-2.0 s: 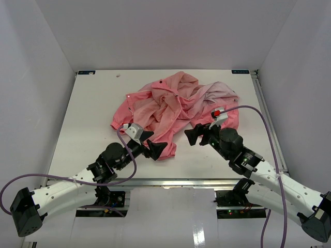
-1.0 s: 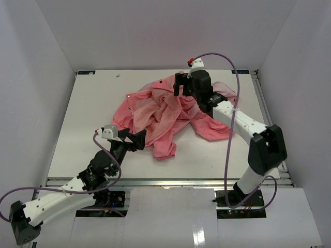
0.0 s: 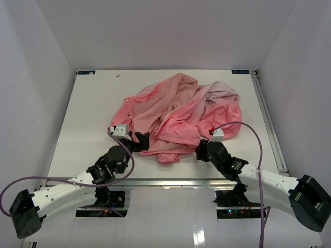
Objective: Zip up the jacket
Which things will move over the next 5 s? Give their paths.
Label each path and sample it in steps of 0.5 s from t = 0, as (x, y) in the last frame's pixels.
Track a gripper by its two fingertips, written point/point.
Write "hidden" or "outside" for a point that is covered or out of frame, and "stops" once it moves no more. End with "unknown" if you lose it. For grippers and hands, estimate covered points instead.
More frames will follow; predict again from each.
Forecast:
robot's left gripper: (132, 131)/(148, 132) (129, 130)/(145, 130) (126, 129)/(142, 128) (120, 130)/(135, 127) (121, 131)/(137, 128) (138, 132)/(153, 135) (153, 132)/(167, 137) (164, 132)/(174, 137) (173, 134)/(179, 139) (175, 134)/(178, 136) (172, 139)/(174, 139)
robot's right gripper: (196, 149)/(203, 149) (194, 125)/(202, 126) (168, 118)/(177, 118) (152, 128)/(161, 129) (154, 128)/(159, 129) (169, 136)/(169, 136) (176, 138)/(176, 138) (181, 141)/(181, 141) (183, 142)/(183, 142) stops

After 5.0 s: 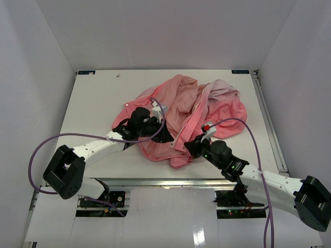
robot's left gripper: (172, 139)/(174, 139) (175, 139)/(177, 140) (174, 138)/(177, 140) (174, 137)/(178, 139) (174, 139)/(178, 140) (175, 139)/(178, 140) (175, 143)/(178, 144) (174, 138)/(178, 140) (176, 140)/(180, 142) (182, 141)/(182, 141) (184, 139)/(184, 139)

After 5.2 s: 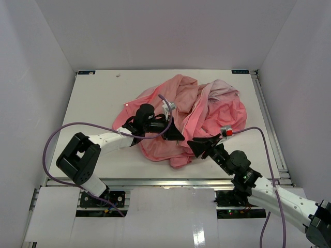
robot's left gripper: (185, 138)/(185, 138) (184, 138)/(184, 138) (184, 139)/(184, 139) (184, 138)/(184, 138) (184, 140)/(184, 140) (184, 140)/(184, 140) (181, 132)/(185, 136) (140, 116)/(150, 115) (132, 131)/(142, 126) (135, 127)/(136, 126) (121, 84)/(128, 81)
robot's right gripper: (187, 141)/(192, 138) (186, 142)/(191, 140) (181, 144)/(186, 141) (180, 144)/(185, 140) (180, 143)/(184, 141) (181, 142)/(181, 142) (183, 142)/(183, 142) (185, 143)/(185, 143) (188, 141)/(188, 141) stops

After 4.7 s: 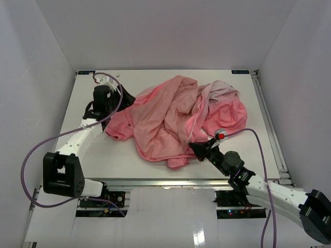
robot's left gripper: (125, 102)/(134, 98) (118, 103)/(124, 100) (121, 100)/(126, 99) (127, 102)/(127, 102) (123, 84)/(123, 84) (159, 142)/(159, 142) (155, 130)/(165, 134) (158, 143)/(167, 147) (155, 144)/(163, 147) stops

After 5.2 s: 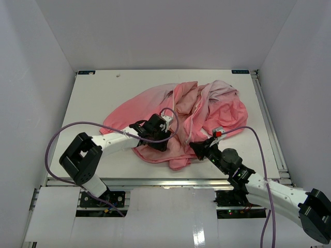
robot's left gripper: (158, 145)/(166, 149) (161, 147)/(162, 147) (159, 144)/(159, 144) (166, 141)/(166, 141) (169, 138)/(169, 138) (170, 139)/(170, 139) (172, 141)/(172, 141) (172, 142)/(172, 142) (173, 143)/(173, 143) stops
robot's right gripper: (190, 142)/(190, 142) (190, 142)/(190, 142) (189, 143)/(189, 143) (183, 143)/(183, 143) (178, 145)/(178, 145) (176, 147)/(176, 147) (176, 146)/(176, 146) (177, 144)/(177, 144) (178, 144)/(178, 144) stops

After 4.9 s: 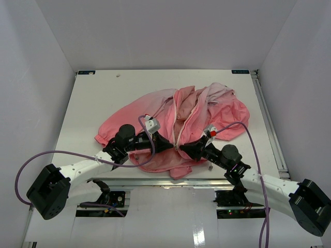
robot's left gripper: (174, 145)/(174, 145) (174, 146)/(174, 146) (175, 146)/(175, 146) (175, 146)/(175, 146) (176, 147)/(176, 147) (173, 141)/(174, 144) (172, 138)/(175, 144) (173, 138)/(176, 143) (175, 141)/(175, 141) stops
robot's right gripper: (180, 145)/(180, 145) (180, 144)/(180, 144) (180, 143)/(180, 143) (181, 142)/(181, 142) (181, 141)/(181, 141) (181, 138)/(181, 138) (181, 138)/(181, 138) (181, 139)/(181, 139) (181, 139)/(181, 139) (180, 135)/(180, 135) (181, 133)/(181, 133)

